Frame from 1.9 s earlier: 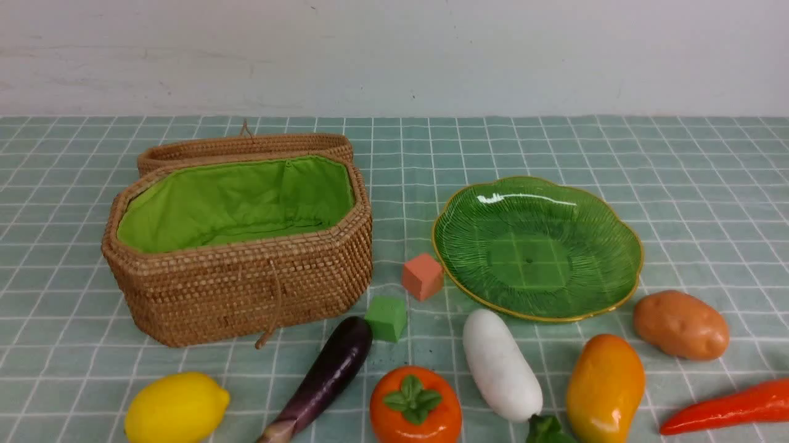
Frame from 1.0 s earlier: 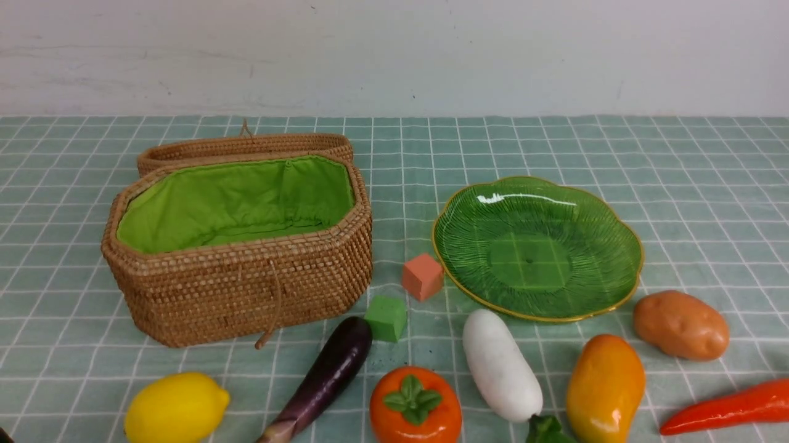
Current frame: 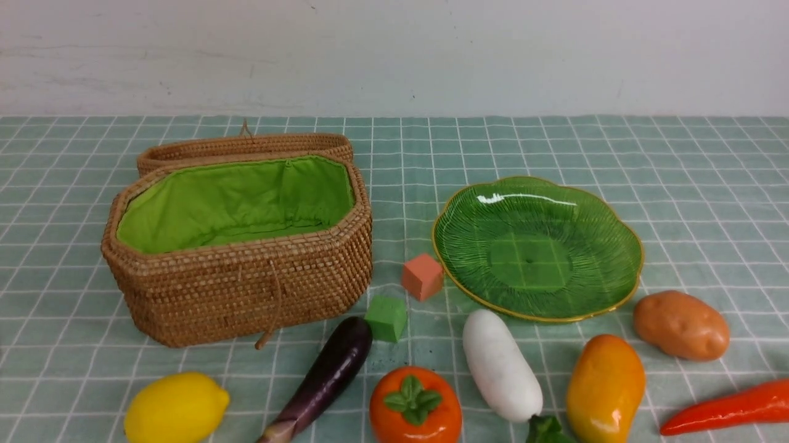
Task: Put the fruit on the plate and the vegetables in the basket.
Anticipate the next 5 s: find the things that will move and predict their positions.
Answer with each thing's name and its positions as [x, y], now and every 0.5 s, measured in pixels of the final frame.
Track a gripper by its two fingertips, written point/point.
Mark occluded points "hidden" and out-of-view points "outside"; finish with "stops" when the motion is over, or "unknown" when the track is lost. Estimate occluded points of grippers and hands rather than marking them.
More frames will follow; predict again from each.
yellow lemon: [176, 410] [176, 410] [178, 410] [206, 379] [328, 252] [472, 268] [531, 271] [533, 268] [529, 262] stops
purple eggplant: [322, 380] [322, 380] [322, 380] [322, 380] [322, 380] [322, 380] [322, 380] [322, 380] [324, 382] [280, 364] [254, 282]
robot's left gripper: outside [69, 336]/[104, 339] [141, 376]/[200, 421] [167, 397]/[216, 435] [332, 185]/[389, 198] [525, 236]/[573, 255] [488, 236]/[547, 260] [329, 259]/[388, 300] [304, 344]/[349, 386] [276, 373]/[301, 400] [150, 127]/[185, 157]

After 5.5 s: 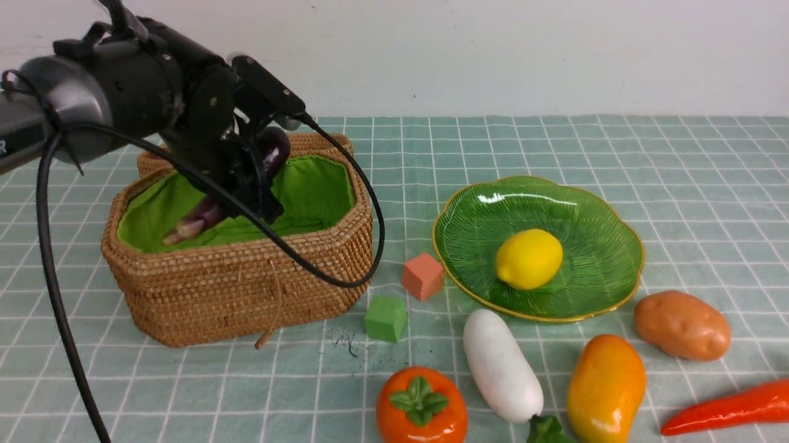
yellow lemon: [529, 260] [530, 260] [531, 260] [531, 260] [531, 260] [532, 260] [533, 264] [539, 274] [546, 285] stops
purple eggplant: [237, 185] [254, 218] [265, 239] stops
red-orange persimmon: [420, 409] [420, 409] [426, 410] [451, 370] [489, 263] [520, 182] [520, 204] [525, 225] [530, 236] stops
robot's left gripper: [225, 184]/[250, 206] [241, 151]/[304, 170] [368, 392]/[428, 394] [397, 414]/[442, 410] [437, 231]/[483, 227] [486, 195]/[523, 182] [463, 190]/[520, 177] [246, 5]/[302, 11] [67, 367]/[67, 367] [25, 442]/[25, 442] outside

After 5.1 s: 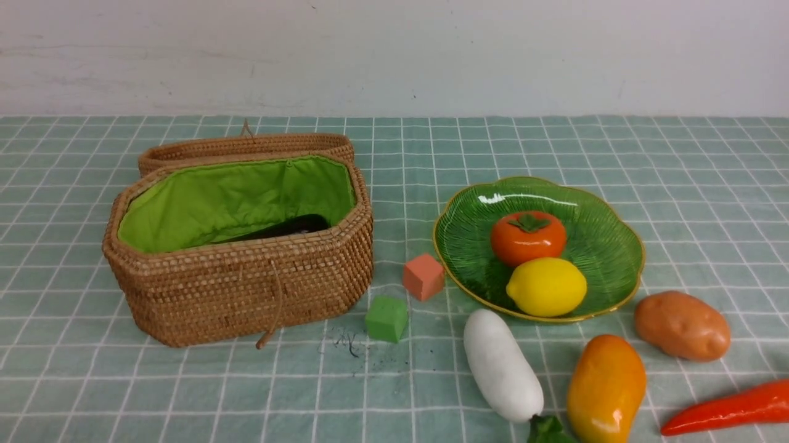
orange carrot with green leaves: [747, 406] [747, 406] [747, 406] [747, 406] [747, 406] [747, 406] [750, 407] [762, 412] [784, 302] [518, 62] [297, 90]
robot's right gripper: outside outside outside outside outside outside [788, 354]/outside [724, 422]/outside [762, 314]/outside [458, 62]/[483, 61] [243, 105]/[270, 96]

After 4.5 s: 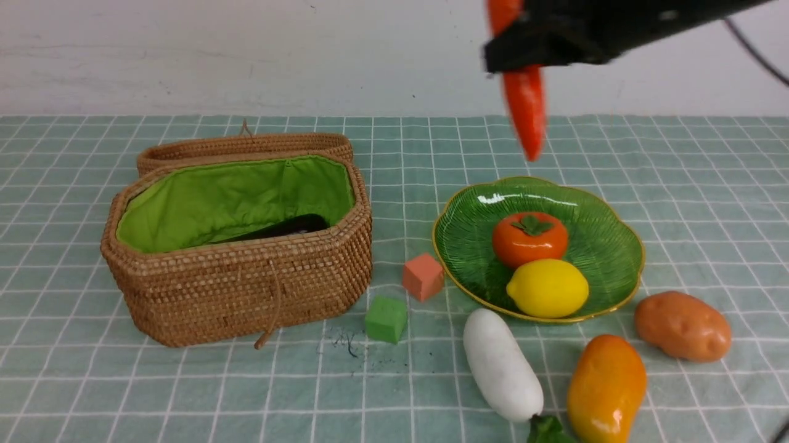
orange carrot with green leaves: [518, 62] [297, 90] [222, 216] [215, 254] stops
white radish: [504, 370] [504, 370] [504, 370] [504, 370] [498, 372] [434, 260] [335, 71] [237, 148] [248, 225] [242, 231] [242, 231]
brown potato: [682, 325] [682, 325] [682, 325] [682, 325] [682, 325] [682, 325] [682, 325] [682, 325] [682, 325] [682, 325] [641, 287]
robot's right gripper: [458, 62]/[483, 61] [243, 105]/[270, 96] [244, 143]/[290, 92] [494, 245]/[543, 228] [469, 378]/[517, 372] [463, 350]/[511, 341] [316, 74]/[364, 63] [221, 168]/[265, 142] [227, 185]/[273, 128] [667, 240]/[715, 210] [668, 333]/[705, 303]

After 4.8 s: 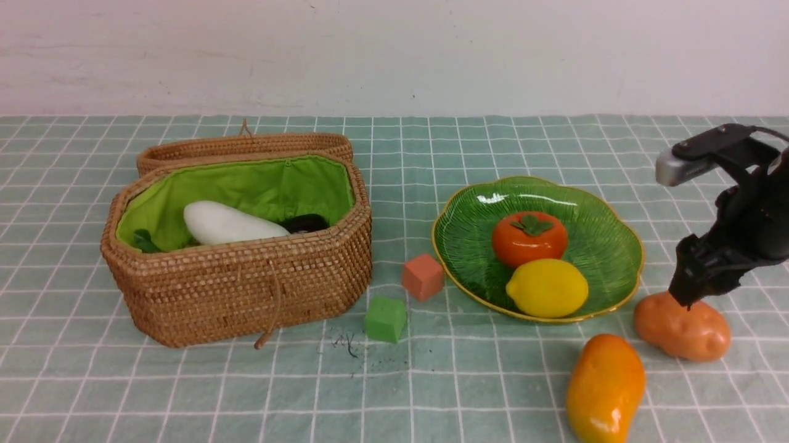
brown potato: [682, 325] [581, 229] [480, 133] [337, 132] [291, 188] [306, 208] stops
orange-yellow mango: [605, 390] [605, 390] [605, 390] [605, 390] [605, 390] [605, 390] [605, 390] [610, 379] [624, 330] [622, 269] [605, 242]
robot's right gripper: [675, 296]/[720, 271] [666, 345]/[702, 316] [594, 160]/[640, 146] [252, 150]/[299, 117] [254, 136]/[312, 107] [284, 181]/[308, 141] [561, 312]/[624, 322] [572, 397]/[632, 420] [588, 408]/[640, 421] [595, 215]/[644, 216] [579, 260]/[642, 267]

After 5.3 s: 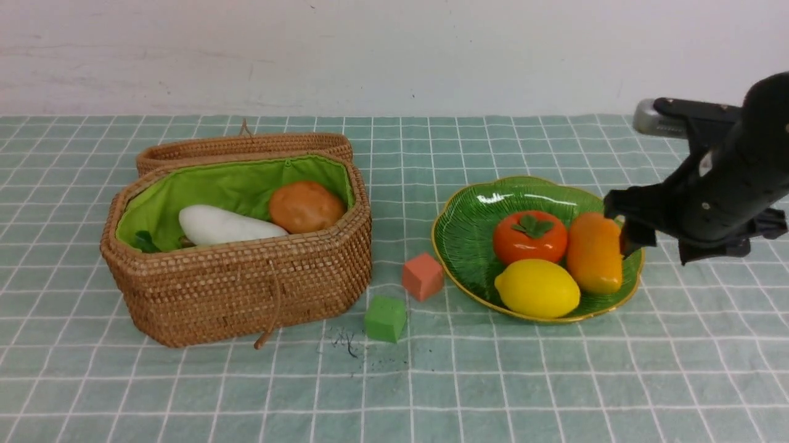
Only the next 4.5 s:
robot's right gripper: [623, 245]/[677, 251] [780, 273]/[780, 273] outside outside outside outside stops

